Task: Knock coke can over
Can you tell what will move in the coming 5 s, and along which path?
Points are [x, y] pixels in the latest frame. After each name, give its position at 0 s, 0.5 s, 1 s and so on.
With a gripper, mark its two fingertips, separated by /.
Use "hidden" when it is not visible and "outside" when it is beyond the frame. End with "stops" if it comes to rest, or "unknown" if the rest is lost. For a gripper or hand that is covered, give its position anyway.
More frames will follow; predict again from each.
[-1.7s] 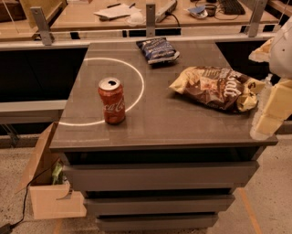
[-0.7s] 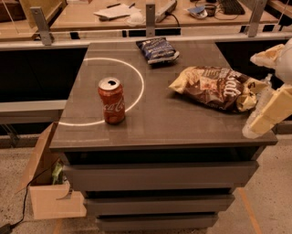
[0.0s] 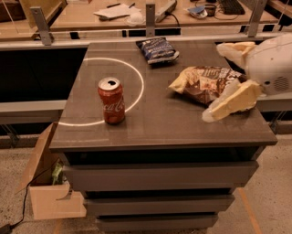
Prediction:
red Coca-Cola can: [112, 101] [112, 101] [112, 101] [112, 101] [112, 101] [112, 101] [112, 101] [112, 100] [111, 100] [117, 83] [128, 73]
robot gripper: [206, 117]/[219, 48] [174, 114]/[188, 52] [161, 114]/[177, 55] [152, 115]/[171, 59] [134, 119]/[156, 67] [123, 123]/[144, 73] [113, 122]/[134, 76] [106, 118]/[124, 80] [99, 110]/[112, 88] [107, 95]/[118, 70] [118, 86]/[126, 59]

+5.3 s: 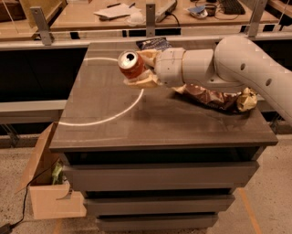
red Coca-Cola can: [135, 69] [136, 71] [138, 76] [140, 73] [141, 70] [139, 71] [137, 72] [131, 76] [130, 80] [129, 86] [130, 89]
robot gripper: [125, 82]/[131, 55] [127, 84]/[132, 57] [132, 91]/[133, 62] [138, 88]/[132, 60] [143, 85]/[131, 58] [143, 86]/[128, 60] [142, 87]/[126, 61] [139, 90]/[118, 68] [140, 93]/[116, 74] [139, 99]/[116, 81] [139, 103]/[117, 85]

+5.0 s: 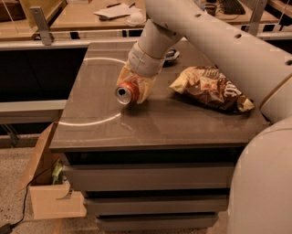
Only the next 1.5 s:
red Coca-Cola can: [130, 89] [129, 88] [130, 91] [131, 96]
robot gripper: [139, 103]/[117, 85] [138, 102]/[116, 84] [144, 103]/[113, 78] [152, 106]/[108, 70]

